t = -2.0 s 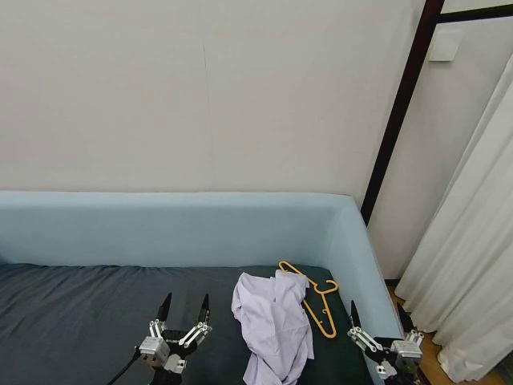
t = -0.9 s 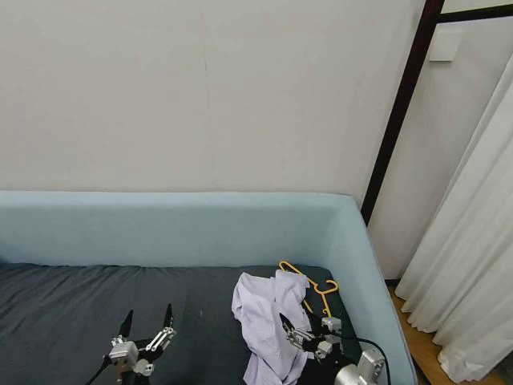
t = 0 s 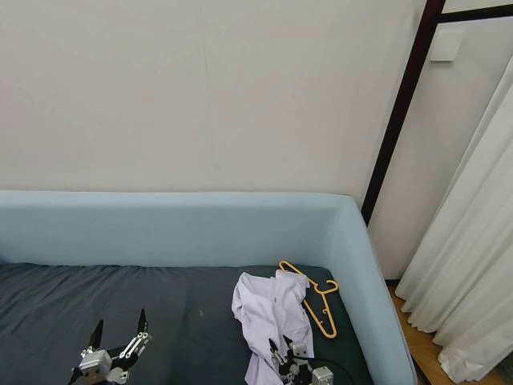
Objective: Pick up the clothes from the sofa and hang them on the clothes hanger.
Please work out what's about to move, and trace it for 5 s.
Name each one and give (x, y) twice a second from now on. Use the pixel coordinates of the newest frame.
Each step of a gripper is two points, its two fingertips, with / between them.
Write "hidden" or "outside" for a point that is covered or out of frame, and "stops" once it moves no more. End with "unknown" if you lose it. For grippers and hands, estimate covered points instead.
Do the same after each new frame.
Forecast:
lavender shirt: (273, 326) (273, 324) (272, 307) (263, 278) (262, 269) (270, 291) (279, 313) (282, 318) stops
robot's left gripper: (102, 323)/(140, 312) (99, 323)/(137, 311) (100, 322)/(138, 310) (113, 310)/(149, 303) (107, 307)/(143, 300) (118, 305)/(152, 298) (133, 302)/(165, 297) (136, 304)/(168, 299) (132, 308)/(165, 302) stops
robot's right gripper: (284, 338)/(272, 341) (273, 338)/(273, 338) (267, 276)/(267, 276) (270, 200)/(270, 200) (263, 99)/(263, 99) (265, 174)/(265, 174) (323, 303)/(323, 303) (357, 298)/(345, 294) (335, 339)/(308, 337) (336, 343)/(316, 343) (330, 343)/(323, 344)

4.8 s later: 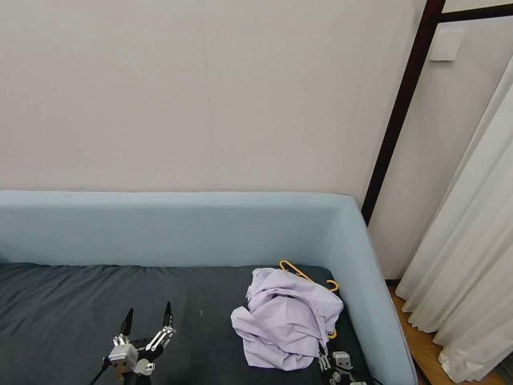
lavender shirt: (285, 318) (284, 314) (282, 310) (288, 276) (291, 246) (279, 263) (273, 275) (276, 274) (275, 275) (255, 258) (242, 272)
robot's left gripper: (133, 311)/(167, 304) (135, 311)/(168, 304) (147, 304)/(179, 300) (157, 294)/(188, 293) (156, 286)/(186, 284) (186, 263)/(213, 276) (219, 260)/(239, 277) (241, 266)/(251, 276) (244, 273)/(244, 273) (180, 205)/(180, 205) (146, 175)/(146, 175)
robot's right gripper: (332, 342)/(320, 342) (324, 340)/(324, 340) (307, 286)/(307, 286) (306, 196)/(306, 197) (306, 119)/(306, 119) (291, 162)/(291, 162) (291, 167)/(291, 167) (292, 165)/(292, 165) (296, 169)/(296, 169) (317, 166)/(317, 166) (319, 153)/(319, 153)

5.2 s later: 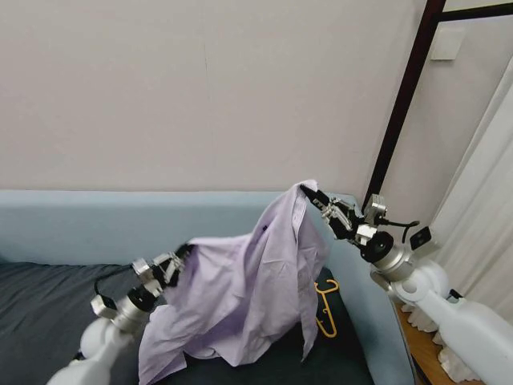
lavender shirt: (242, 289) (244, 295) (246, 302) (248, 308) (249, 309) (249, 310) (249, 304) (248, 290) (222, 236) (232, 303) (233, 323)
robot's left gripper: (195, 244)/(195, 244) (194, 265)/(203, 269) (190, 266)/(213, 284) (220, 288)/(249, 306) (237, 292)/(266, 309) (247, 294)/(267, 302) (238, 294)/(240, 295) (210, 236)/(210, 236) (143, 124)/(144, 124) (180, 207)/(180, 207) (181, 254)/(181, 254)
robot's right gripper: (304, 189)/(304, 189) (291, 202)/(291, 202) (291, 201)/(291, 202) (293, 204)/(293, 204) (293, 206)/(293, 206) (295, 207)/(295, 207) (298, 208)/(298, 208) (308, 201)/(308, 201) (324, 153)/(323, 153) (288, 234)/(288, 234) (278, 268)/(278, 268)

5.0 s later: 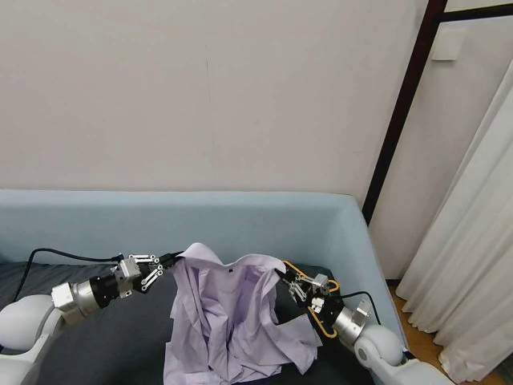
lavender shirt: (233, 323) (229, 326) (228, 327) (226, 330) (224, 331) (225, 331) stops
orange clothes hanger: (313, 297) (313, 297) (313, 297) (313, 297) (312, 298) (315, 288) (305, 254) (294, 269) (270, 298) (272, 297) (260, 292)
robot's left gripper: (181, 254)/(181, 254) (179, 255)/(179, 256) (169, 259)/(169, 259) (164, 264)/(164, 264) (164, 262)/(164, 262) (170, 260)/(170, 260) (183, 254)/(183, 254) (190, 253)/(190, 253) (188, 252)/(188, 252) (195, 255)/(195, 255) (231, 286)/(231, 286)
robot's right gripper: (278, 268)/(278, 268) (324, 289)/(312, 292) (339, 306)/(318, 309) (333, 299)/(316, 301) (330, 306)/(321, 307) (333, 302)/(332, 302) (332, 264)/(330, 264) (330, 279)/(328, 280) (314, 312)/(312, 313) (317, 311)/(316, 312) (302, 302)/(301, 303)

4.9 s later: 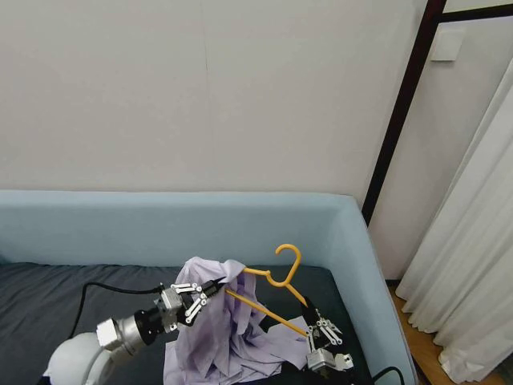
lavender shirt: (229, 330) (227, 328) (232, 318) (230, 316) (224, 322) (219, 326) (217, 329) (215, 330) (212, 328) (209, 322) (208, 318)
orange clothes hanger: (262, 290) (254, 293) (258, 278) (259, 275) (250, 276) (241, 279) (235, 282) (230, 284) (222, 275) (212, 254) (206, 246)
robot's left gripper: (225, 281)/(225, 281) (247, 305)/(247, 306) (241, 304)/(242, 307) (187, 283)/(202, 305) (165, 250)/(176, 285) (174, 255)/(177, 292) (183, 276)/(183, 305) (190, 289)/(190, 297) (188, 293)/(188, 295) (178, 272)/(178, 273) (173, 265)/(173, 265)
robot's right gripper: (306, 301)/(304, 302) (294, 299)/(292, 300) (298, 281)/(296, 282) (301, 272)/(299, 273) (281, 272)/(279, 273) (270, 276)/(269, 277) (262, 276)/(261, 277) (256, 275)/(255, 276) (258, 273)/(254, 278) (275, 281)/(253, 296) (260, 299)/(235, 306)

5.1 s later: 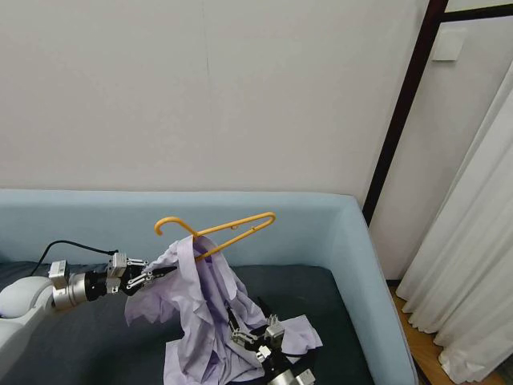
lavender shirt: (208, 318) (209, 319) (209, 318) (215, 315) (231, 305) (231, 294) (233, 307) (226, 304) (218, 300) (225, 304) (235, 309)
orange clothes hanger: (205, 245) (208, 247) (207, 247) (209, 249) (212, 251) (216, 252) (224, 257) (215, 252) (207, 247) (217, 251) (231, 257)
robot's left gripper: (173, 266)/(173, 267) (176, 269)/(176, 270) (174, 270)/(175, 270) (177, 272)/(177, 273) (180, 272)/(180, 272) (181, 270)/(181, 271) (192, 276)/(193, 276) (194, 278)/(194, 279) (165, 269)/(165, 269) (166, 247)/(166, 247) (179, 262)/(179, 263)
robot's right gripper: (258, 300)/(231, 308) (247, 296)/(221, 305) (253, 294)/(242, 296) (257, 281)/(257, 281) (299, 226)/(299, 226) (300, 199)/(300, 199) (242, 268)/(241, 268) (228, 320)/(227, 320) (242, 324)/(232, 346) (291, 267)/(268, 306) (306, 253)/(288, 284)

